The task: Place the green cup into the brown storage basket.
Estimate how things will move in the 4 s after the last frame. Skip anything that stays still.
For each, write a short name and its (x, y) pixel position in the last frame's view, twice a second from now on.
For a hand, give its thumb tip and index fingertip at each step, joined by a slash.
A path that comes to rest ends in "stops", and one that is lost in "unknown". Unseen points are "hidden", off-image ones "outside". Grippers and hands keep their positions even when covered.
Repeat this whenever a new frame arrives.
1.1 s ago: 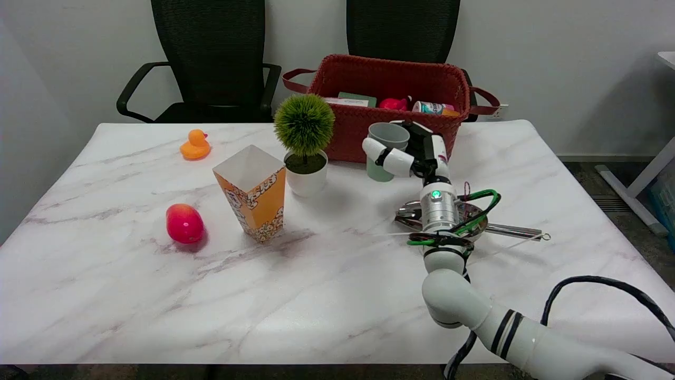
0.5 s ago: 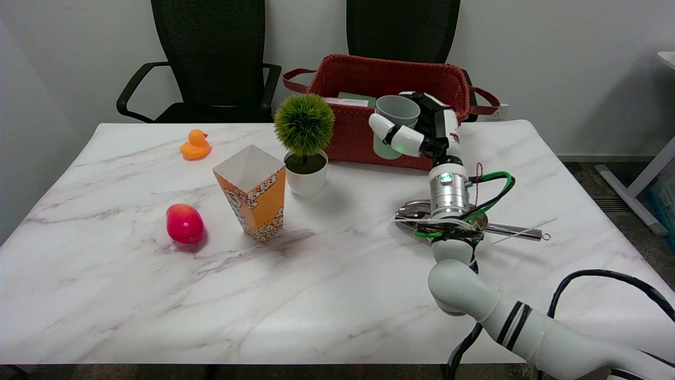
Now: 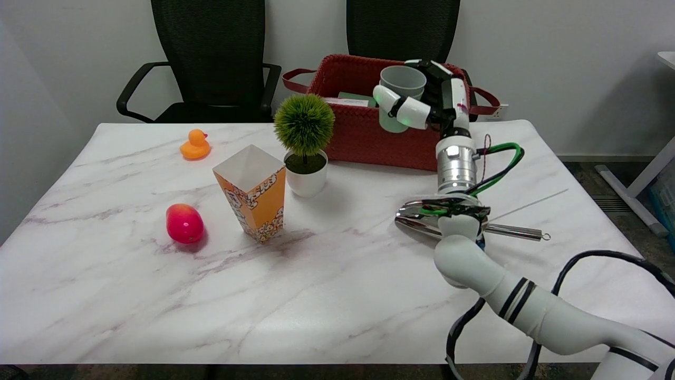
green cup: (400, 98) (400, 75) (398, 69) (393, 79) (392, 90) (392, 94) (386, 94) stops
five-fingered robot hand: (377, 91)/(407, 62) (375, 69)/(407, 37) (373, 66)/(405, 31) (368, 79)/(398, 44) (367, 92)/(394, 59) (371, 99)/(415, 46) (362, 96)/(422, 38) (361, 77)/(431, 19) (380, 64)/(439, 13)

